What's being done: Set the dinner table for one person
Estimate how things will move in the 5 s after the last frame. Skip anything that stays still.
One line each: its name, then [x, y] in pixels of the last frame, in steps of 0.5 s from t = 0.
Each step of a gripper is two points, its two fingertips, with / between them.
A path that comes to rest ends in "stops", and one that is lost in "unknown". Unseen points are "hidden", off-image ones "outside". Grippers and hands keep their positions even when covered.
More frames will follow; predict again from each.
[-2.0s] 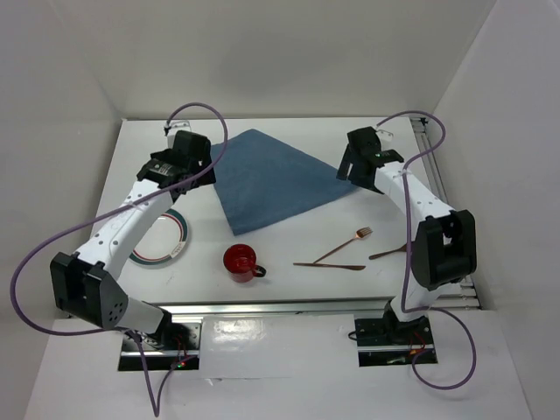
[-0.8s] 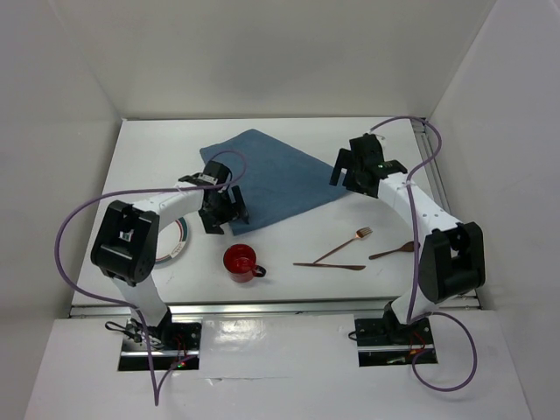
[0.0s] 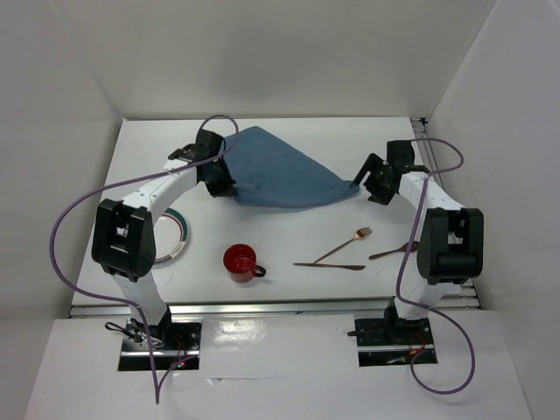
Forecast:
blue cloth placemat: [279, 171] [279, 171] [283, 164] [294, 167] [290, 180] [293, 192] [290, 191] [282, 191] [275, 190] stops
robot's left gripper: [235, 195]/[235, 195] [235, 188]/[235, 188] [233, 164]/[233, 164] [207, 136]/[207, 136] [214, 132]/[214, 132] [201, 168]/[220, 157] [238, 203]/[238, 203] [222, 201]/[222, 201] [208, 198]/[208, 198] [182, 191]/[193, 186] [163, 204]/[184, 192]
robot's right gripper: [350, 185]/[368, 198] [343, 194]/[353, 204] [354, 173]/[354, 173] [379, 118]/[379, 118] [363, 113]/[363, 113] [335, 142]/[349, 151] [342, 191]/[342, 191] [327, 200]/[327, 200] [322, 196]/[324, 196] [279, 191]/[298, 190] [246, 244]/[269, 233]

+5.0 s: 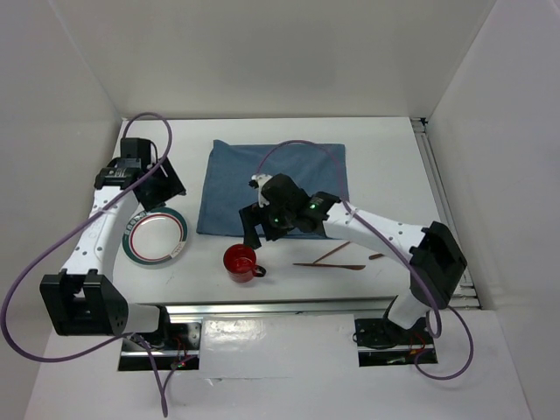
red mug: [242, 262] [244, 263] [247, 264] [261, 231] [301, 180] [325, 152] stops
white plate with green rim: [156, 235] [156, 235] [156, 235] [156, 235] [156, 235] [156, 235] [156, 235] [156, 235] [157, 233] [160, 223] [161, 209]
robot's left gripper: [163, 203]/[183, 192] [163, 205]/[184, 192] [164, 206]/[185, 193] [164, 206]/[186, 193] [163, 207]/[189, 193] [161, 222]/[185, 206] [153, 243]/[173, 221] [142, 273]/[153, 245] [154, 271]/[160, 244] [161, 259]/[163, 247] [150, 235]/[150, 234]
robot's right gripper: [246, 243]/[269, 231] [250, 250]/[269, 239] [253, 256]/[256, 255] [263, 210]/[265, 209] [320, 150]/[321, 151] [338, 152]/[340, 153] [324, 148]/[345, 152] [327, 129]/[353, 135] [328, 139]/[354, 146] [332, 132]/[358, 138] [332, 132]/[359, 139]

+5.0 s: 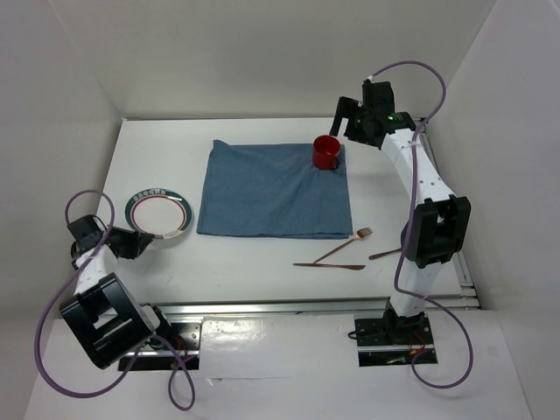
white plate with green rim: [158, 213] [187, 163] [268, 177] [277, 180] stops
copper fork: [344, 245] [344, 245] [344, 245] [344, 245] [344, 245] [344, 245] [349, 233] [341, 212] [280, 201] [249, 196] [230, 193]
robot's left gripper: [151, 237]/[151, 236] [170, 188]/[170, 187] [246, 190]/[247, 189] [255, 191]/[256, 190] [240, 206]/[257, 198] [231, 185]/[250, 178] [229, 193]/[248, 186] [226, 193]/[245, 186] [186, 171]/[207, 161] [165, 173]/[185, 160] [163, 179]/[182, 165]
robot's right gripper: [332, 132]/[359, 139] [338, 141]/[365, 148] [358, 181]/[384, 192] [349, 231]/[368, 241] [335, 246]/[352, 256] [336, 247]/[341, 251] [345, 241]/[346, 242] [345, 214]/[347, 214] [270, 197]/[271, 197] [231, 187]/[233, 187] [225, 194]/[234, 195]

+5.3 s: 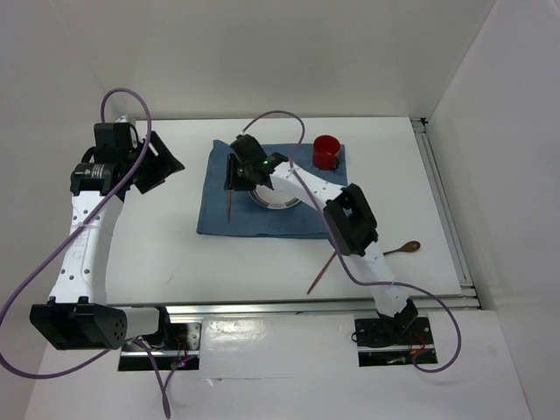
copper knife: [326, 266] [326, 266] [326, 266] [326, 266] [328, 267] [329, 249] [326, 215] [322, 202] stops
robot's left gripper: [163, 179]/[182, 165] [167, 181]/[186, 167] [170, 182]/[189, 169] [174, 183]/[192, 170] [175, 183]/[193, 170] [176, 182]/[194, 170] stops
robot's right gripper: [226, 187]/[236, 188] [309, 230]/[327, 235] [317, 266]/[334, 273] [322, 269]/[326, 271] [322, 268]/[324, 269] [342, 261]/[343, 262] [323, 213]/[324, 213] [321, 202]/[323, 202] [318, 196]/[331, 197] [371, 241]/[386, 254] [376, 246]/[387, 260]

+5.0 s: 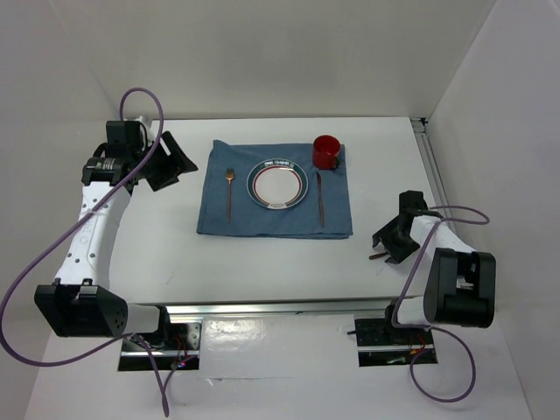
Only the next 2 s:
brown wooden spoon: [396, 250] [376, 209] [341, 199] [331, 200] [330, 200]
robot's right gripper: [376, 246]/[387, 260] [377, 222]/[377, 222] [333, 209]/[334, 209] [325, 206]/[332, 207] [351, 172]/[379, 183]

